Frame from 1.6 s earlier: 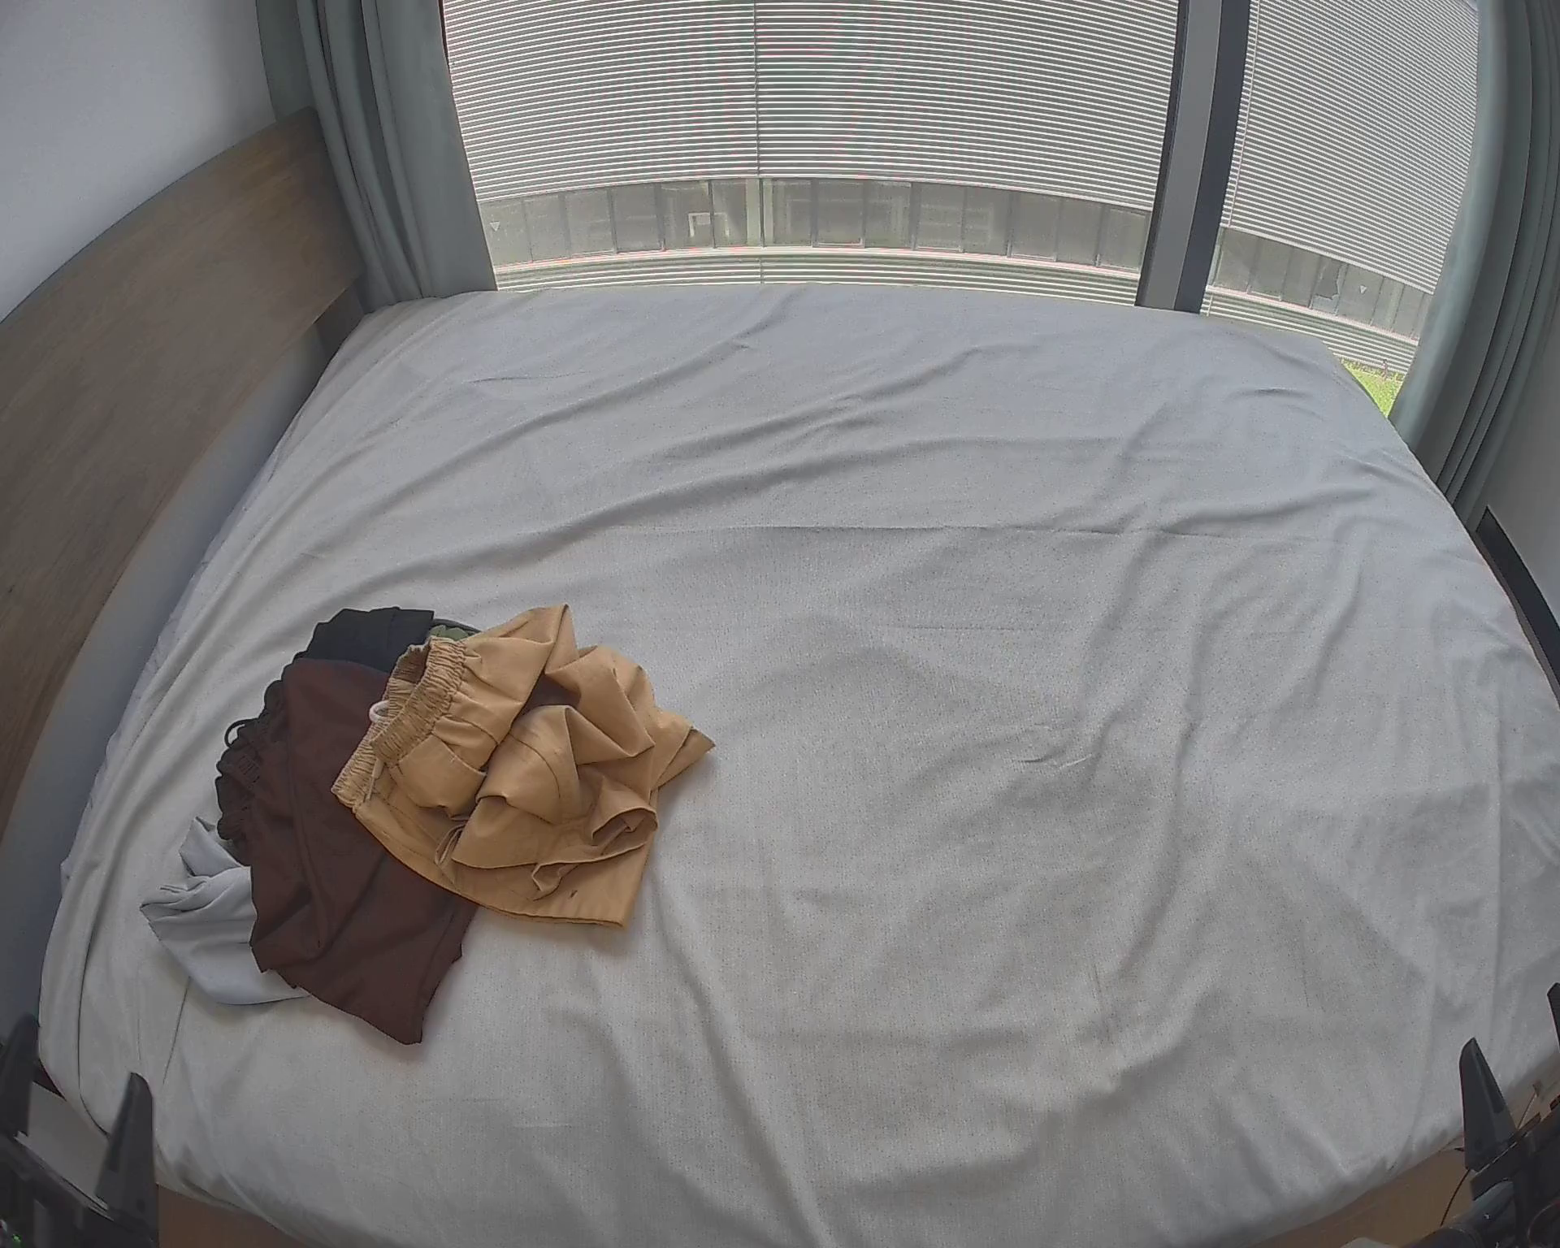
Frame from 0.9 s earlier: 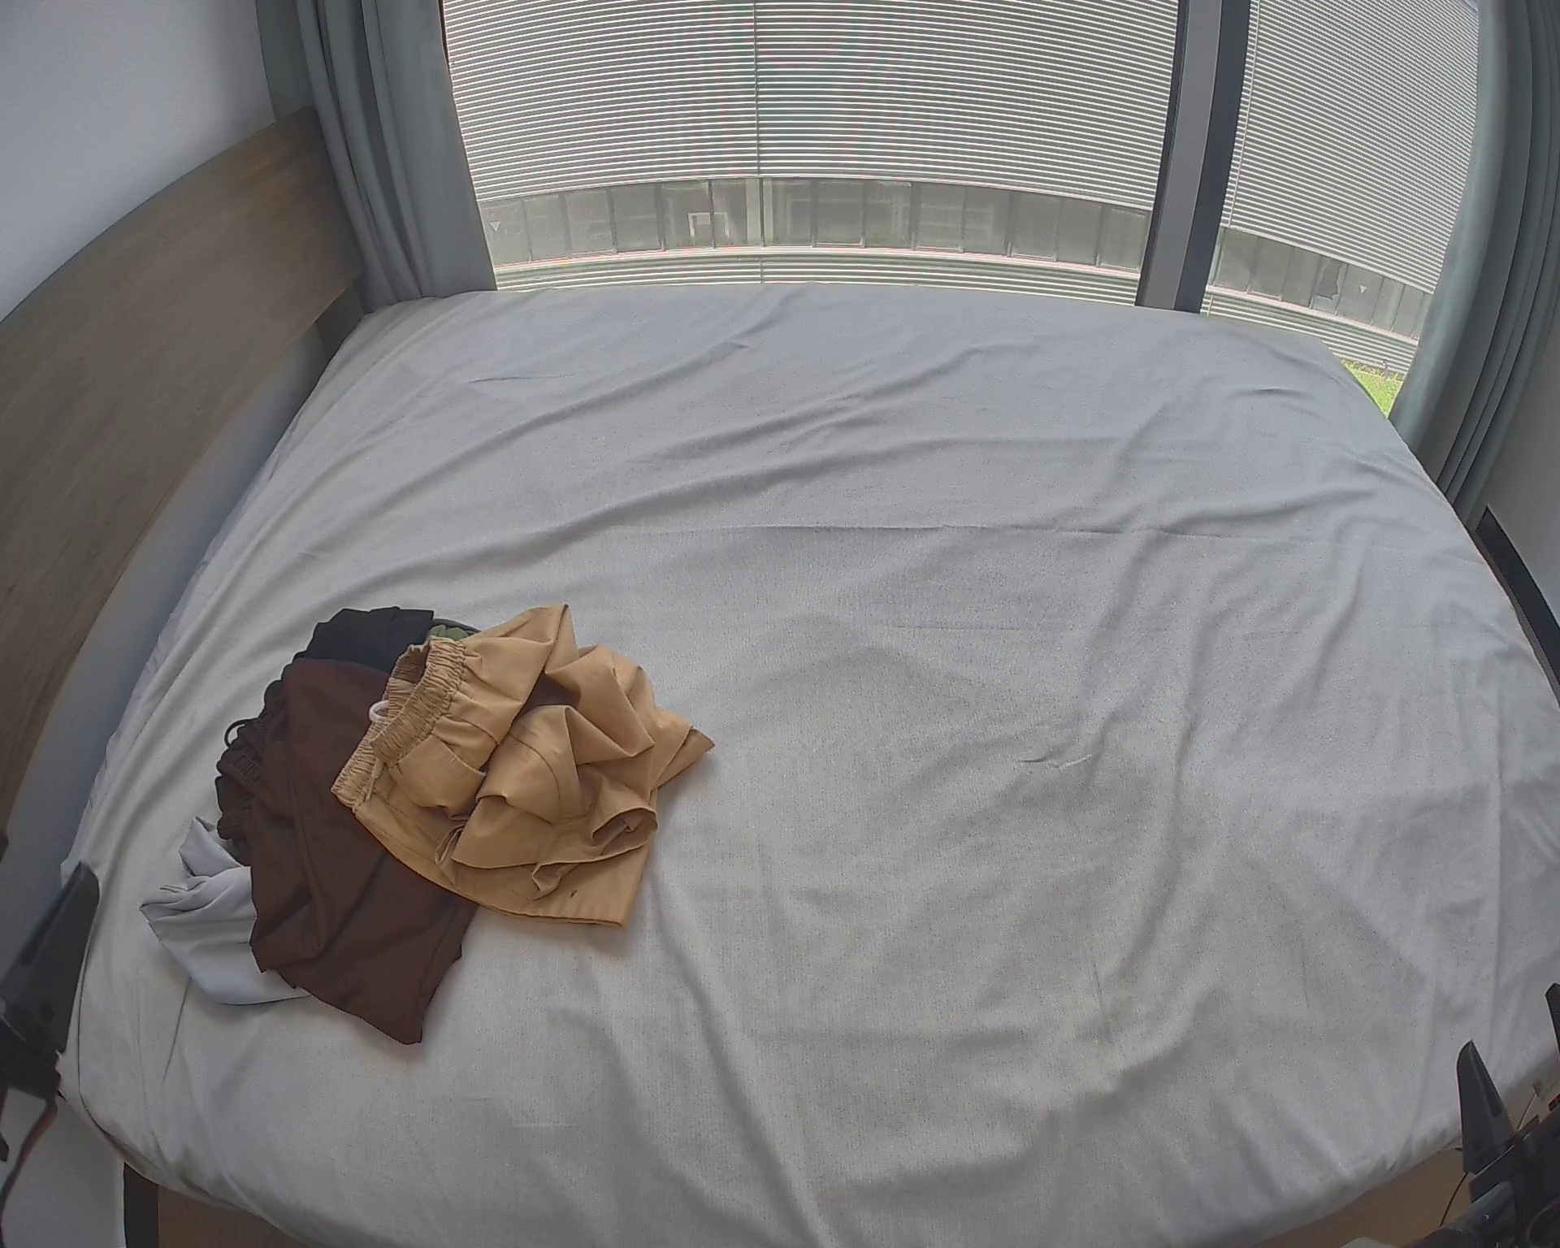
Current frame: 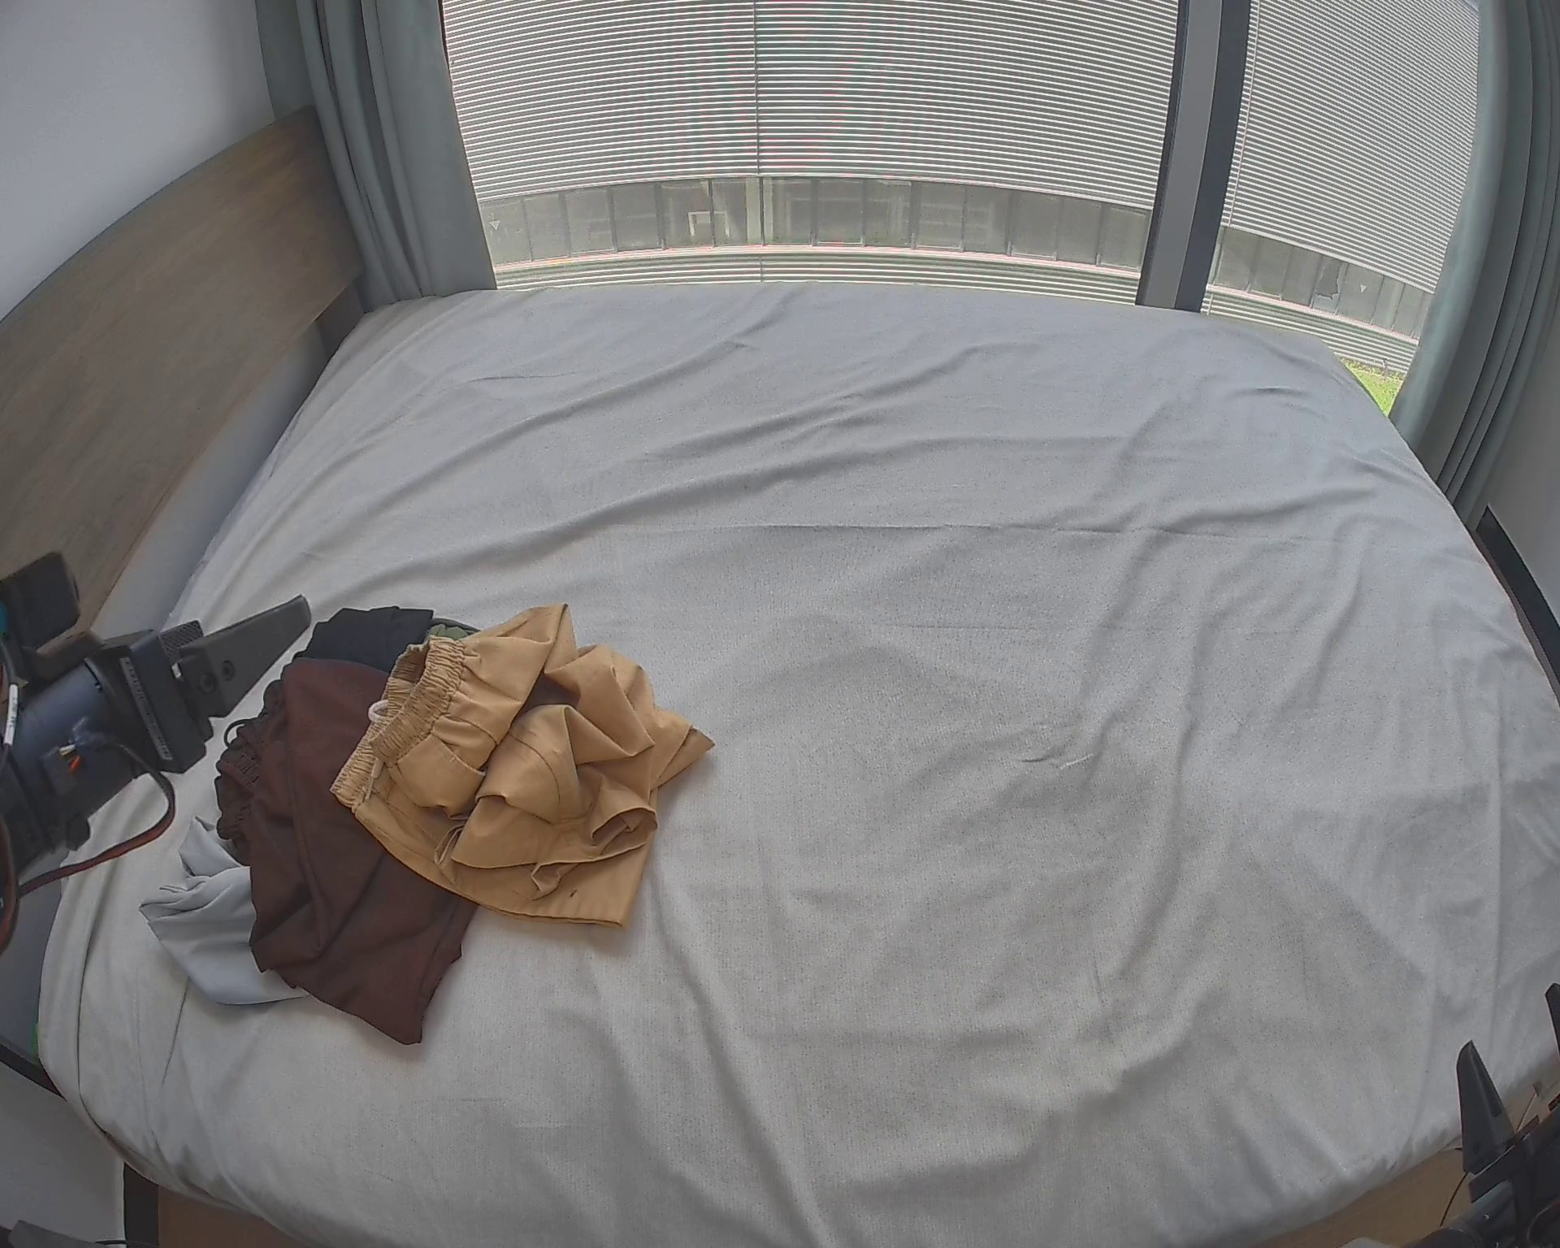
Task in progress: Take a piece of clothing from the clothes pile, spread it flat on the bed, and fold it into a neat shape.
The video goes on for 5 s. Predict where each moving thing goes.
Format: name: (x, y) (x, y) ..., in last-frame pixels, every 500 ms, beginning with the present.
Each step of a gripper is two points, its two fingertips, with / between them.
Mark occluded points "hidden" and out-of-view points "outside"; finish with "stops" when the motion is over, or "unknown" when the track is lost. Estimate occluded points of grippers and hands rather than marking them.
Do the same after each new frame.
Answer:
robot's left gripper: (196, 623)/(296, 605) (266, 649)/(367, 626) (304, 640)/(398, 622) (341, 655)/(425, 650) (374, 662)/(453, 671) (405, 683)/(474, 692) (428, 692)/(490, 709) (435, 689)/(496, 711) (431, 701)/(490, 725) (459, 719)/(462, 720) (466, 721)/(469, 723)

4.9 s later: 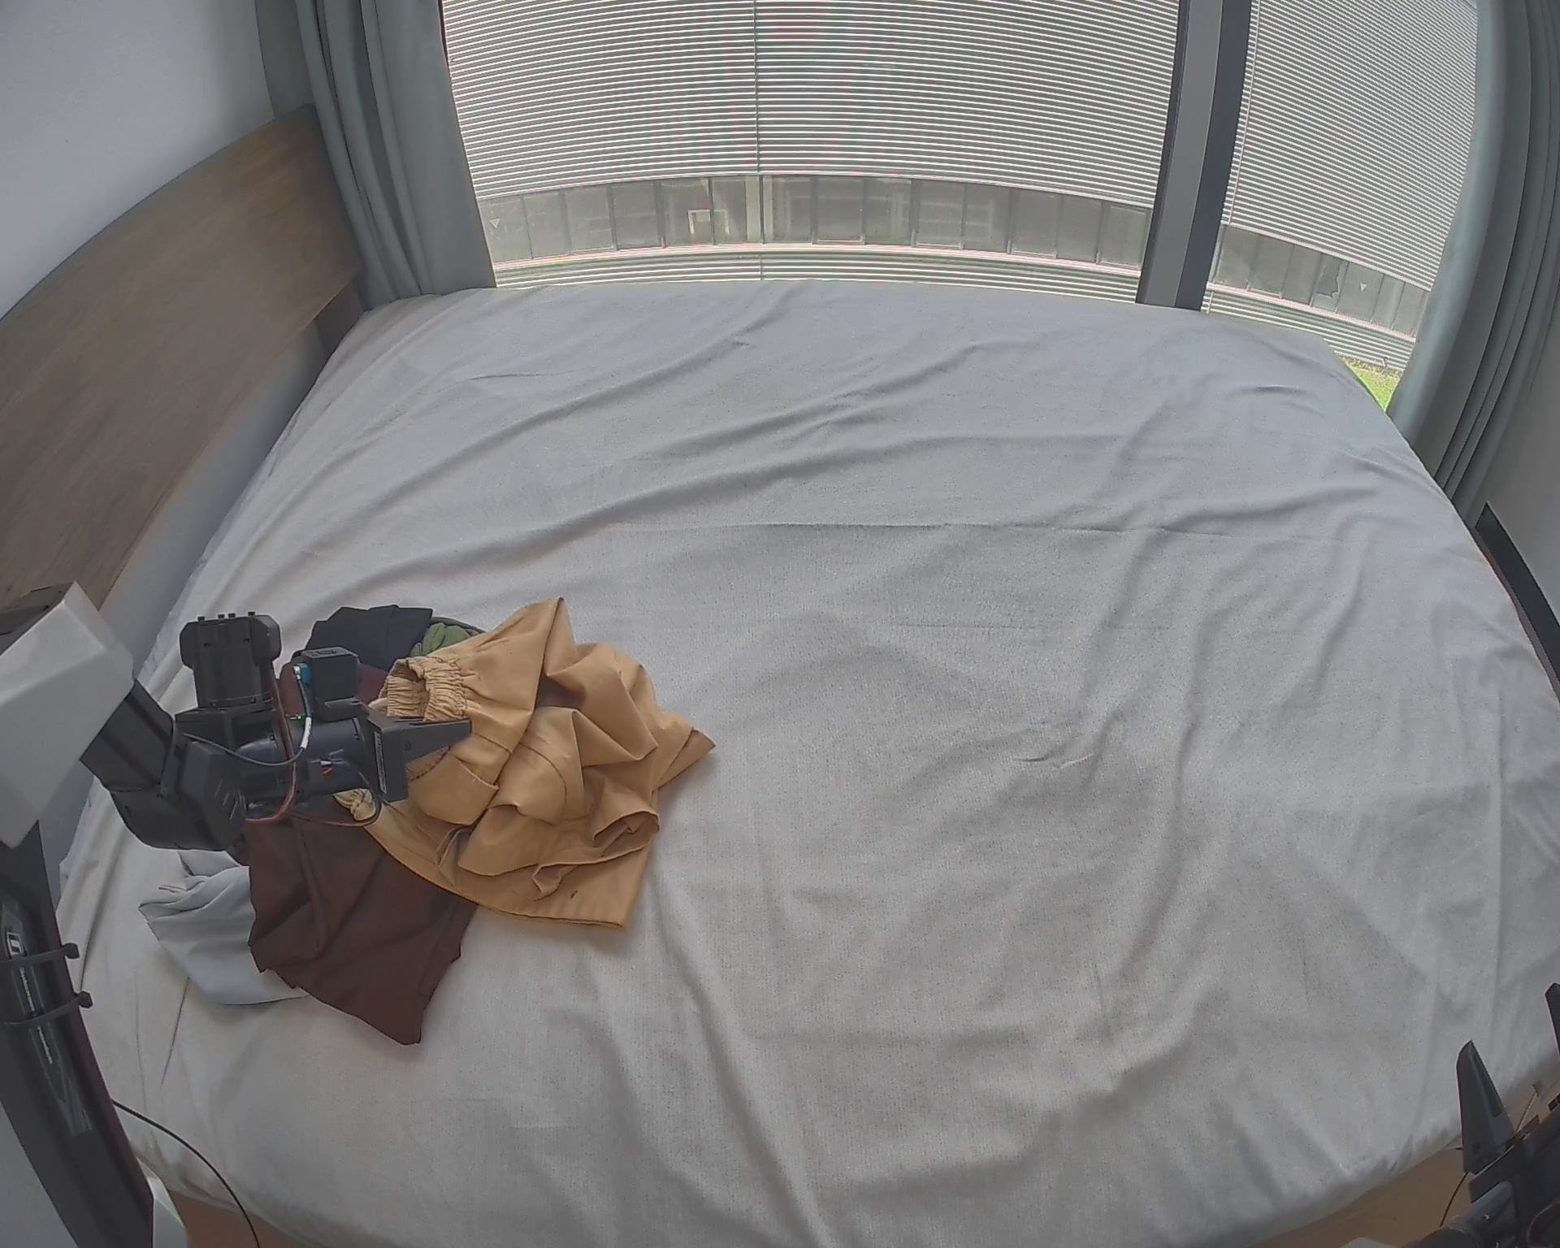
tan drawstring pants: (526, 770) (530, 768) (534, 765) (541, 758) (557, 746) (628, 711) (712, 671) (786, 670) (851, 658) (924, 628) (978, 627)
robot's left gripper: (462, 722)/(465, 724) (485, 706)/(488, 706) (513, 635)/(515, 633) (531, 598)/(533, 595) (525, 535)/(525, 530) (553, 449)/(552, 441) (641, 348)/(639, 339) (772, 311)/(771, 300) (873, 294)/(873, 282) (969, 235)/(970, 223) (1087, 208)/(1088, 195)

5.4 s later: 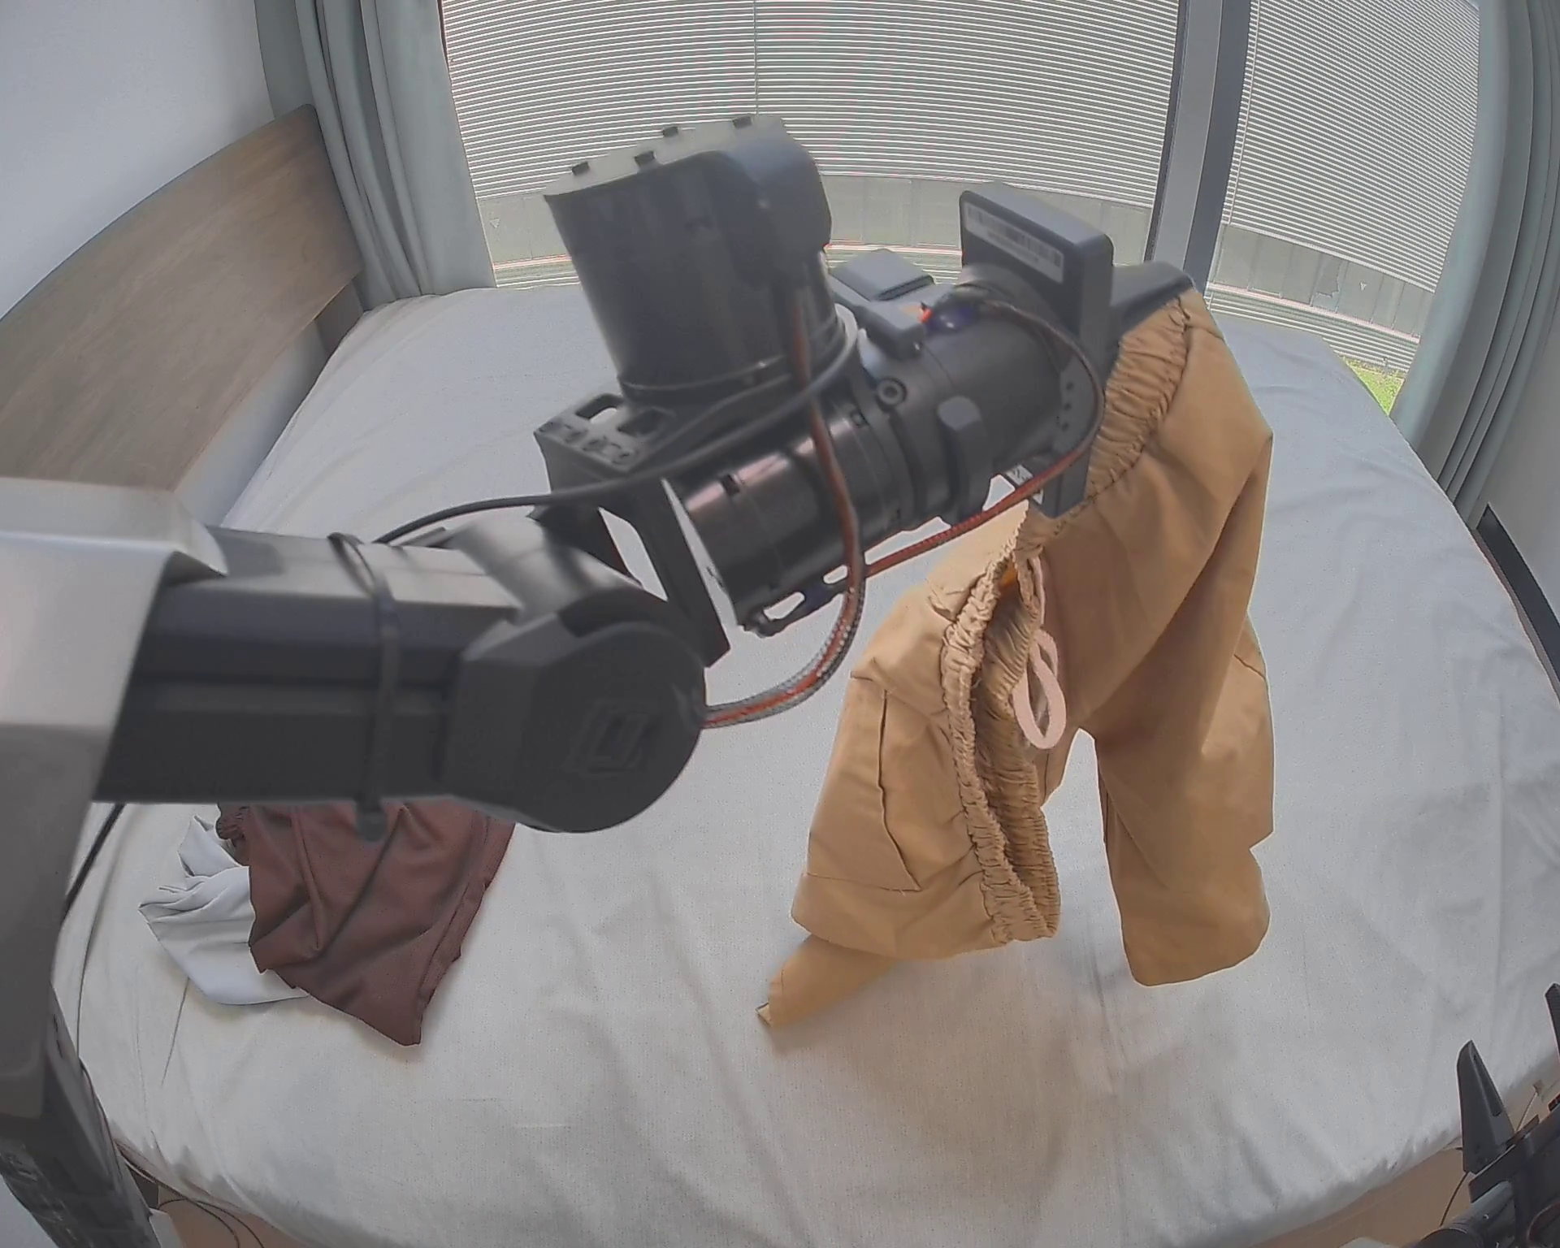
tan drawstring pants: (1068, 668) (942, 683) (816, 698) (725, 739) (707, 769) (702, 775) (701, 777) stops
robot's left gripper: (1176, 283)/(1177, 271) (1051, 335)/(1052, 324) (756, 343)/(756, 334) (623, 482)/(625, 474) (581, 550)/(584, 544) (562, 560)/(564, 555) (560, 565)/(563, 560) (548, 571)/(551, 566) (544, 584)/(546, 579) (550, 603)/(553, 599) (552, 605)/(555, 601)
robot's right gripper: (1474, 1038)/(1554, 984) (1473, 1038)/(1554, 984) (1474, 1037)/(1554, 984) (1474, 1038)/(1554, 984) (1473, 1038)/(1554, 984) (1478, 1034)/(1555, 983) outside outside (1212, 542)/(1257, 578) (1051, 686)/(1106, 722) (972, 775)/(1026, 813)

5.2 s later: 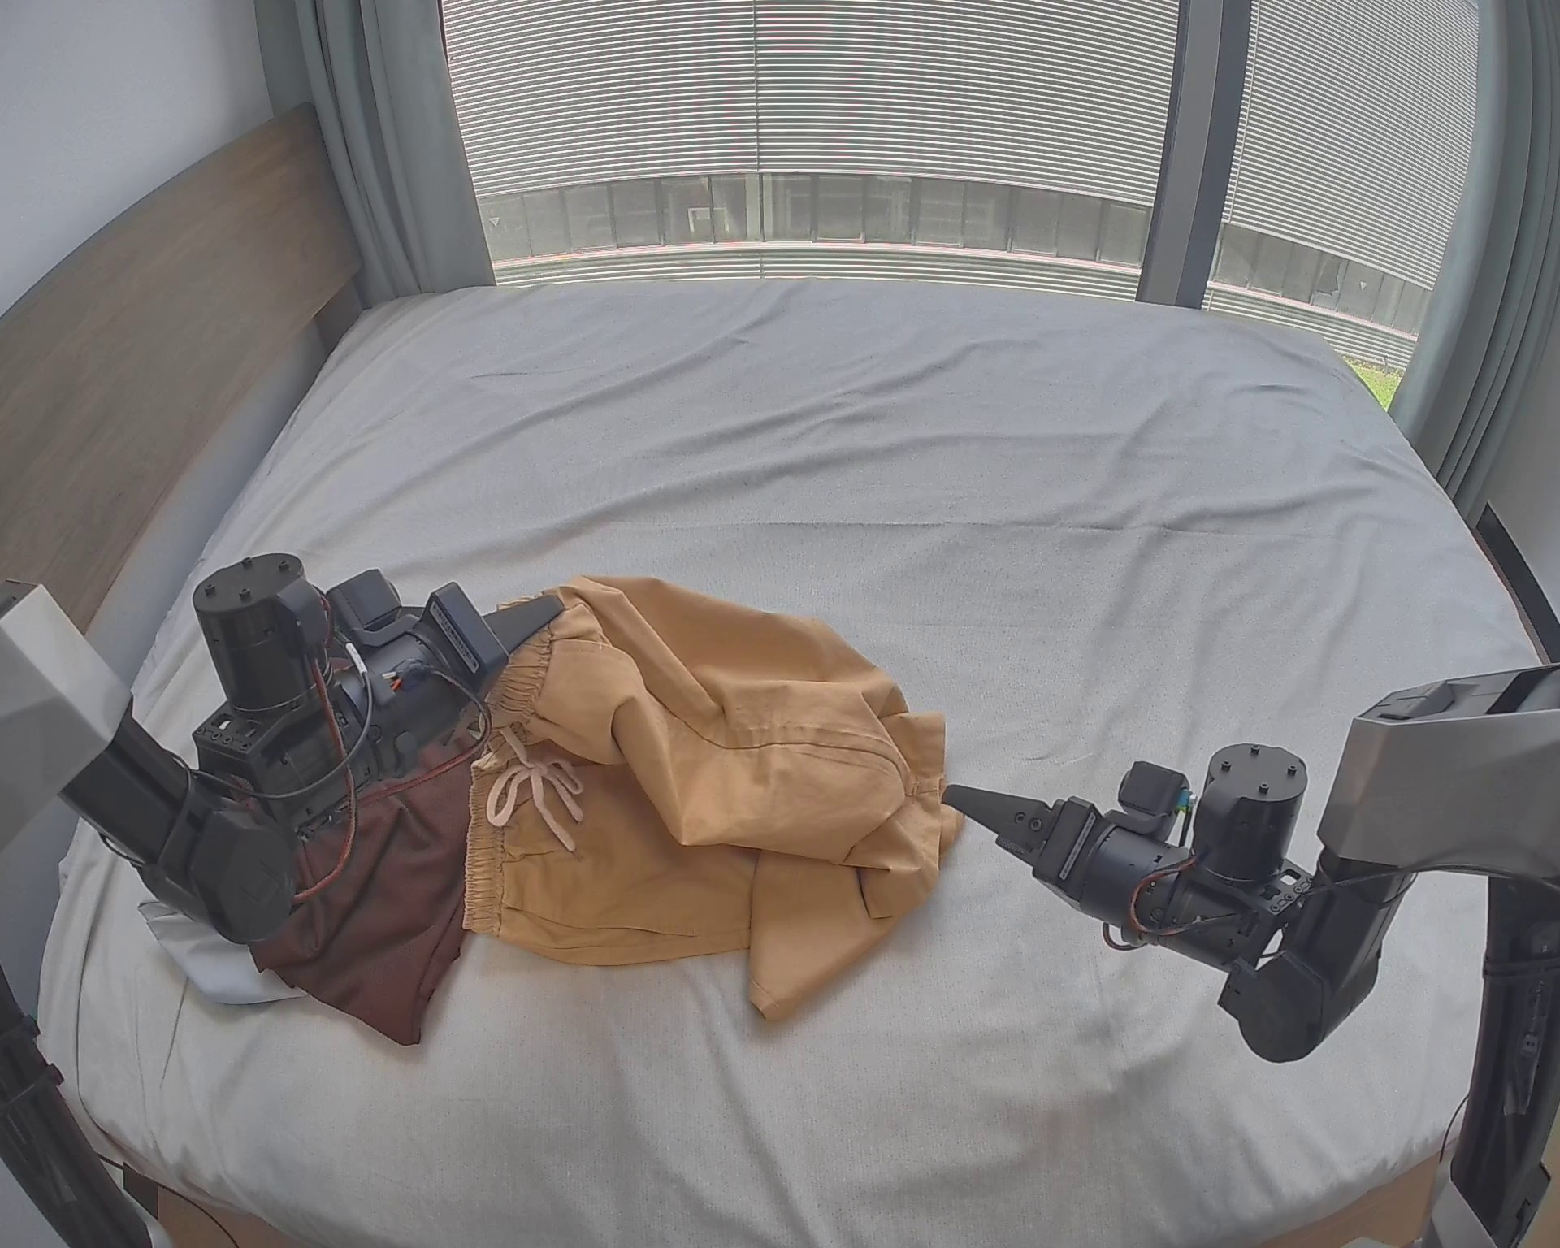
tan drawstring pants: (700, 787) (700, 787) (700, 787) (700, 787) (702, 785) (733, 793) (735, 811) stops
robot's left gripper: (552, 607)/(555, 602) (553, 608)/(556, 603) (555, 610)/(558, 606) (557, 608)/(560, 603) (557, 608)/(560, 604) (559, 628)/(562, 624) (565, 654)/(568, 650) (558, 647)/(561, 643) stops
robot's right gripper: (953, 787)/(1005, 829) (923, 816)/(972, 863) (892, 832)/(943, 876) (884, 829)/(931, 874) (922, 838)/(925, 840) (1040, 709)/(1042, 712) (1030, 805)/(1032, 807) (991, 946)/(997, 946) (976, 902)/(1027, 913) (960, 837)/(1012, 858) (972, 851)/(990, 857)

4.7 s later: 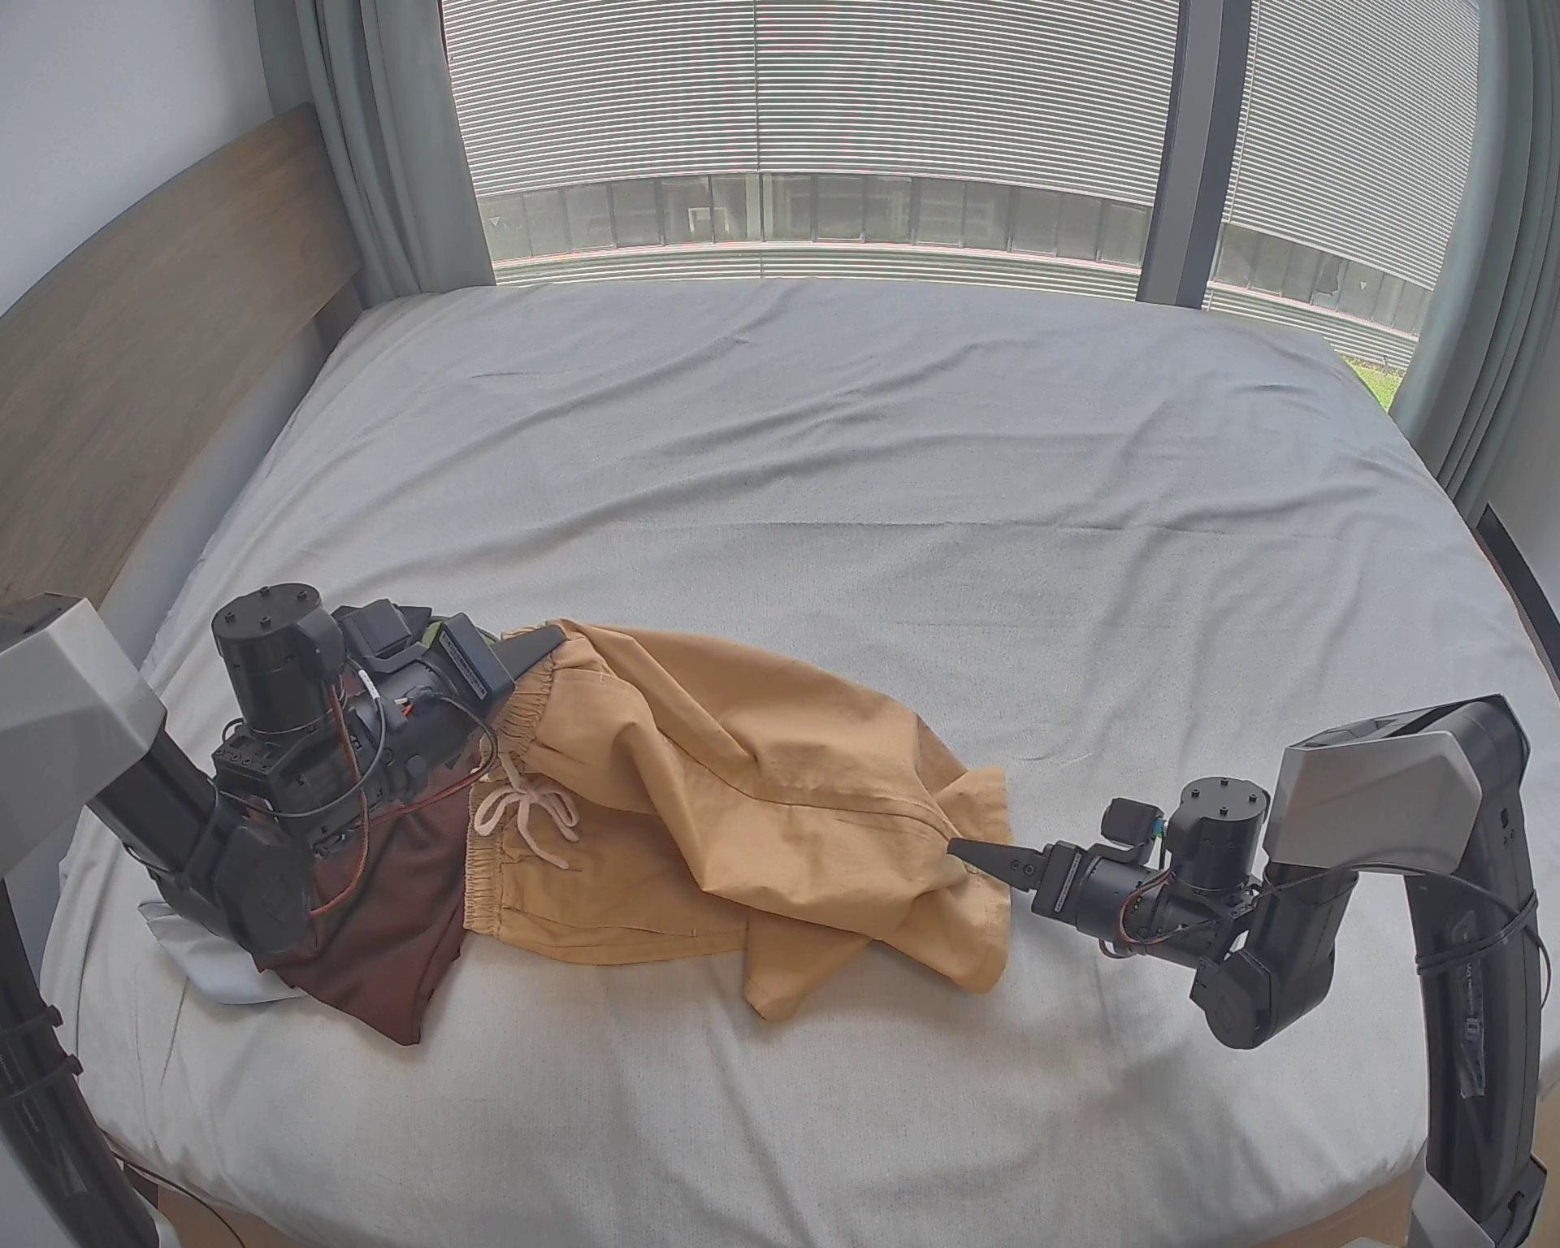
tan drawstring pants: (726, 814) (733, 814) (740, 814) (741, 814) (739, 816) (739, 817) (739, 815) (739, 812) (739, 809) (743, 799) (758, 778)
robot's left gripper: (554, 636)/(557, 632) (555, 636)/(558, 632) (556, 638)/(558, 635) (555, 640)/(558, 636) (555, 638)/(558, 634) (556, 638)/(559, 634) (556, 636)/(559, 632) (559, 638)/(562, 635) (559, 637)/(562, 634) (562, 619)/(565, 615) (580, 590)/(583, 587)
robot's right gripper: (956, 839)/(1008, 860) (982, 855)/(984, 856) (1049, 821)/(1051, 822) (1057, 819)/(1059, 821) (1010, 827)/(1042, 853) (954, 846)/(993, 866) (938, 828)/(977, 846) (953, 785)/(989, 806) (972, 787)/(976, 789) (993, 749)/(995, 750) (1046, 681)/(1048, 682)

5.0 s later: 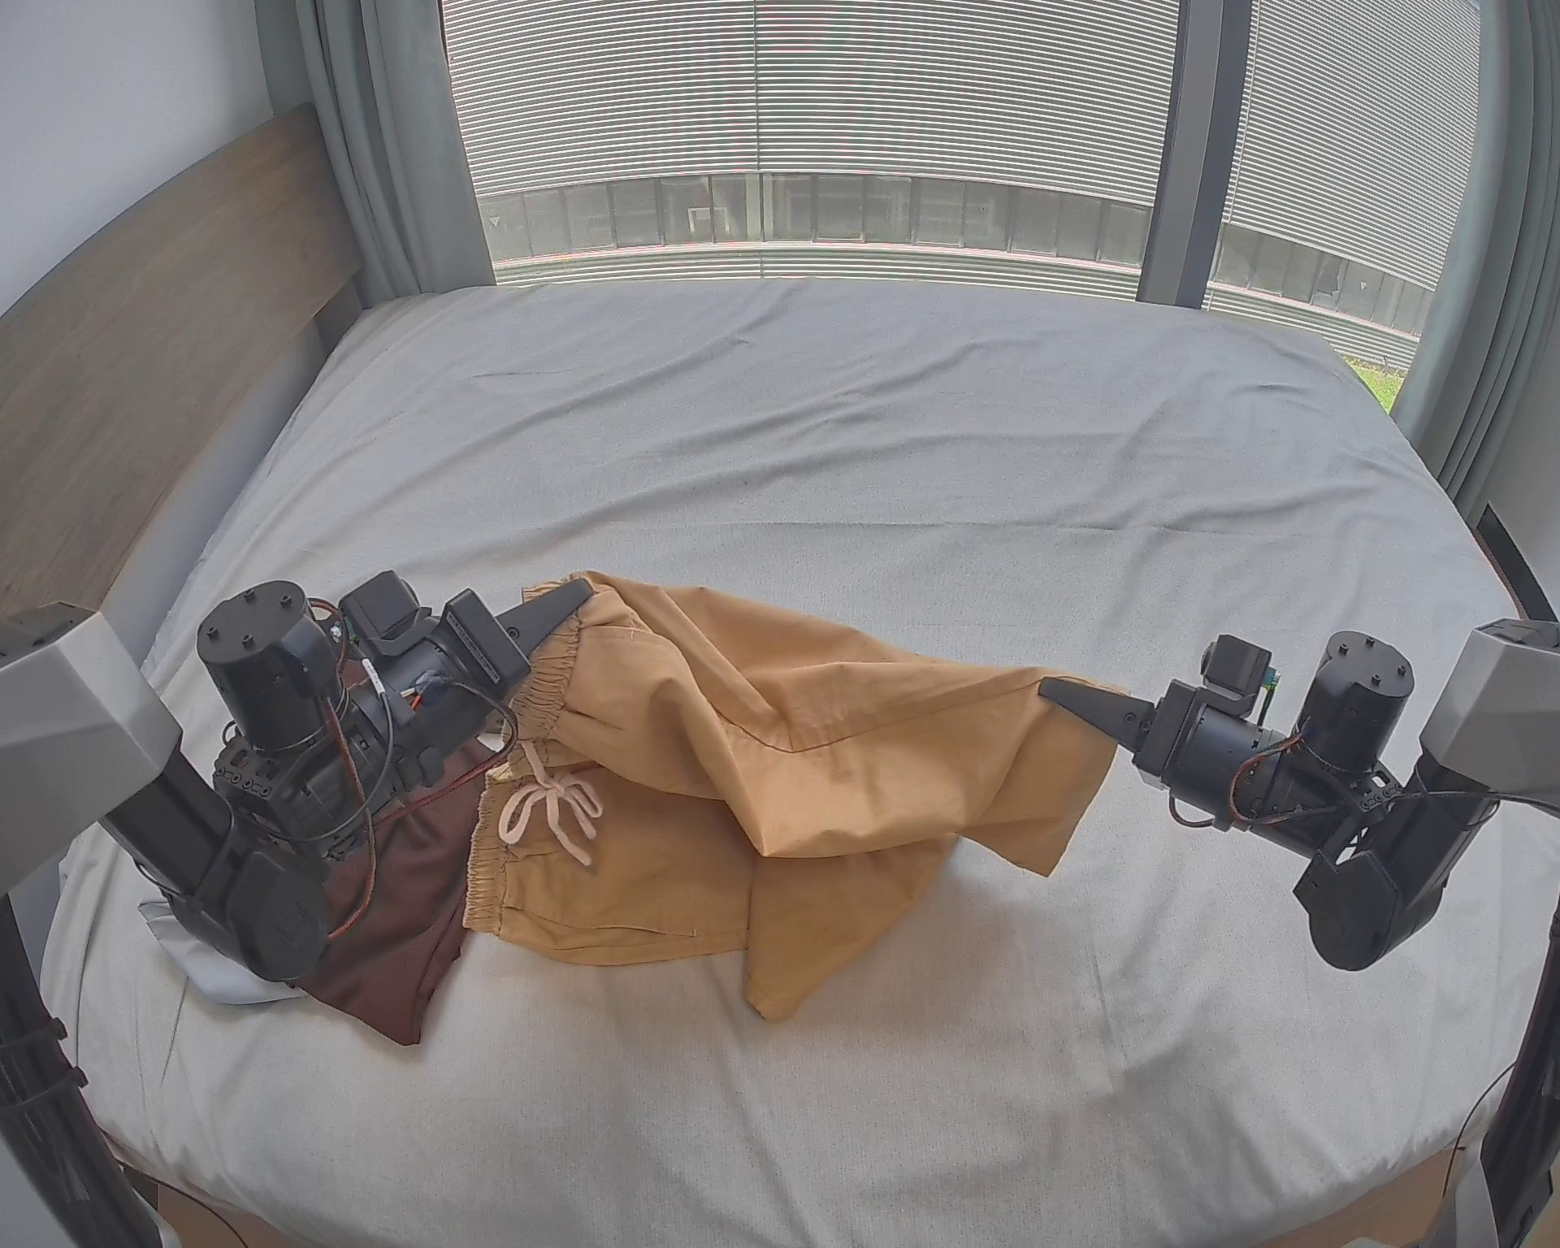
tan drawstring pants: (758, 778) (778, 756) (795, 741) (828, 733) (858, 728) (844, 737) (828, 740) (826, 736) (825, 728) (820, 706) (813, 713)
robot's left gripper: (580, 590)/(583, 587) (573, 564)/(576, 561) (571, 567)/(573, 564) (572, 568)/(574, 564) (585, 592)/(588, 589) (565, 589)/(568, 586) (542, 575)/(545, 572) (528, 562)/(530, 559) (525, 557)/(528, 554) (519, 509)/(522, 505) (545, 515)/(548, 512)
robot's right gripper: (1046, 681)/(1048, 682) (1094, 629)/(1095, 630) (1147, 575)/(1148, 577) (1183, 543)/(1184, 545) (1231, 500)/(1231, 502) (1206, 546)/(1207, 547) (1183, 582)/(1183, 584) (1192, 577)/(1193, 578) (1197, 570)/(1198, 572) (1171, 521)/(1172, 522) (1132, 536)/(1133, 537)

